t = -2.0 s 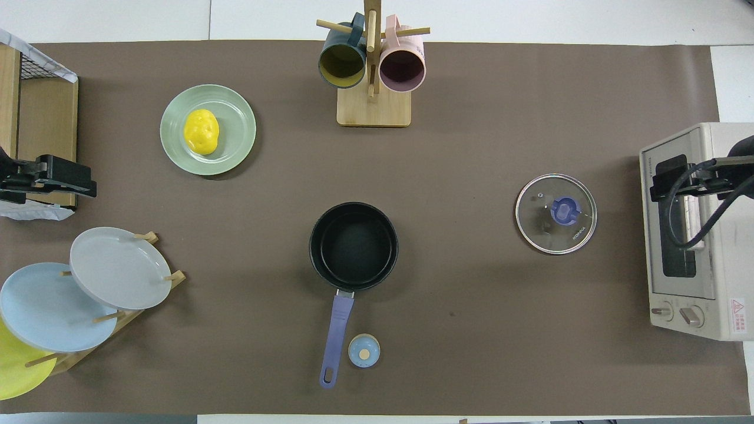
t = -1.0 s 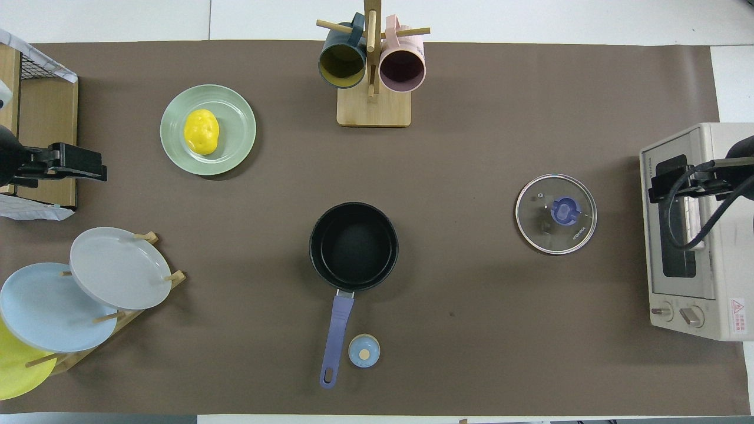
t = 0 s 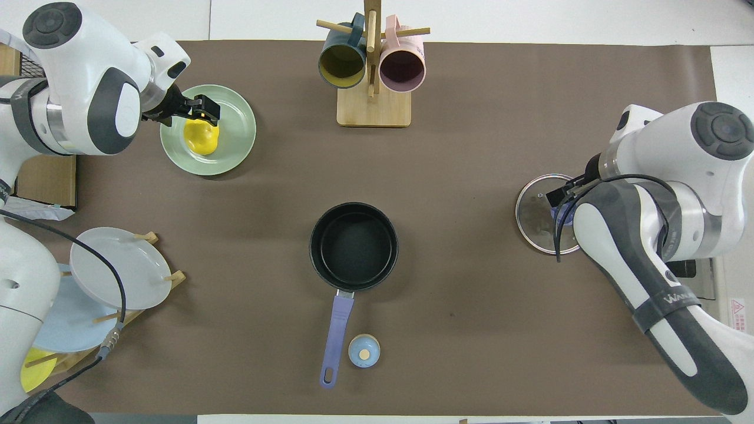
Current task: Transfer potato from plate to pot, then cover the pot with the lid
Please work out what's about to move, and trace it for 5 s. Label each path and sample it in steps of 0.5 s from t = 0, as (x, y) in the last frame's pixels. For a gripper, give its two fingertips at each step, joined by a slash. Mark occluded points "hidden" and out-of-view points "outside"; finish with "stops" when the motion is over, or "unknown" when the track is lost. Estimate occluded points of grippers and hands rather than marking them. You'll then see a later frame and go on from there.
yellow potato: (201, 132) (201, 132) (201, 132) (200, 132) (217, 153) (266, 208) (350, 252) (352, 249) hidden (350, 258) (350, 258)
glass lid with blue knob: (556, 213) (556, 213) (556, 213) (556, 213) (557, 213) (564, 207) (589, 182) (576, 189) (558, 195) (546, 201) (511, 207)
robot's left gripper: (210, 118)/(167, 118) (209, 114)/(167, 114) (217, 123)/(177, 125) (214, 127)/(183, 129) (208, 116)/(175, 121) (296, 197)/(258, 203) (363, 240)/(332, 243) (365, 245)/(336, 246) (364, 251)/(335, 251) (367, 247)/(324, 247) (305, 206)/(251, 211)
robot's right gripper: (591, 178)/(551, 197) (582, 192)/(544, 210) (579, 199)/(542, 215) (576, 203)/(543, 217) (573, 206)/(545, 217) (583, 197)/(555, 208) (614, 169)/(581, 185) (595, 181)/(558, 189) (588, 189)/(550, 192) (573, 192)/(535, 197) (540, 197)/(502, 203)

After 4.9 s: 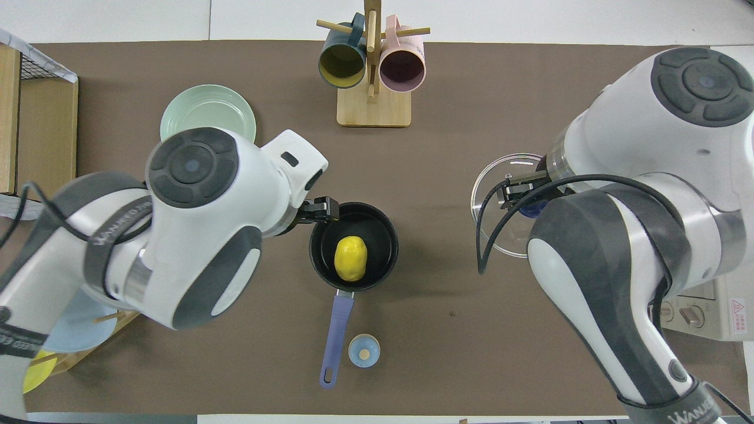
glass lid with blue knob: (524, 206) (430, 223) (356, 243) stops
robot's left gripper: (322, 215)/(270, 219) (163, 178)/(103, 179) (90, 174)/(27, 176) (83, 165)/(16, 166) (99, 180)/(35, 180) (94, 190)/(29, 191) (95, 196)/(30, 197) stops
robot's right gripper: (550, 197)/(512, 203) (447, 217)/(409, 220) (378, 242)/(344, 244) (371, 248)/(338, 250) (367, 244)/(335, 246) (367, 243)/(335, 245) (371, 242)/(328, 245) (382, 224)/(332, 226) (524, 180)/(464, 181) (636, 189)/(574, 190) (680, 190)/(618, 184)

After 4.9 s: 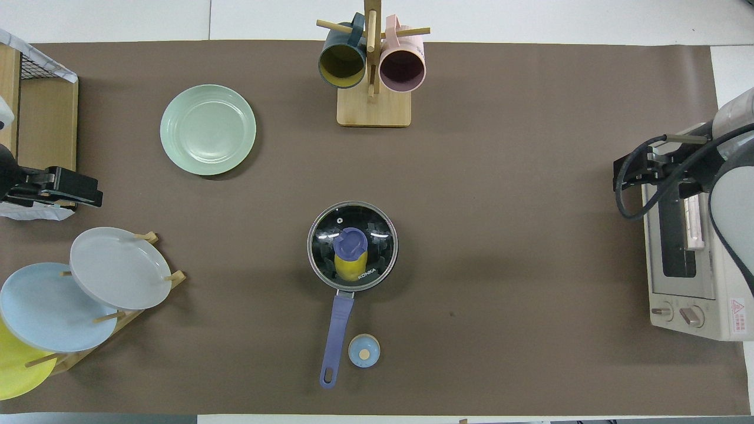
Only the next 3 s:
robot's right gripper: (679, 190)/(617, 184) (687, 190)/(624, 188) (697, 187)/(632, 191) (706, 187)/(642, 193) (711, 188)/(647, 193) (725, 190)/(661, 192) (722, 189)/(658, 192)

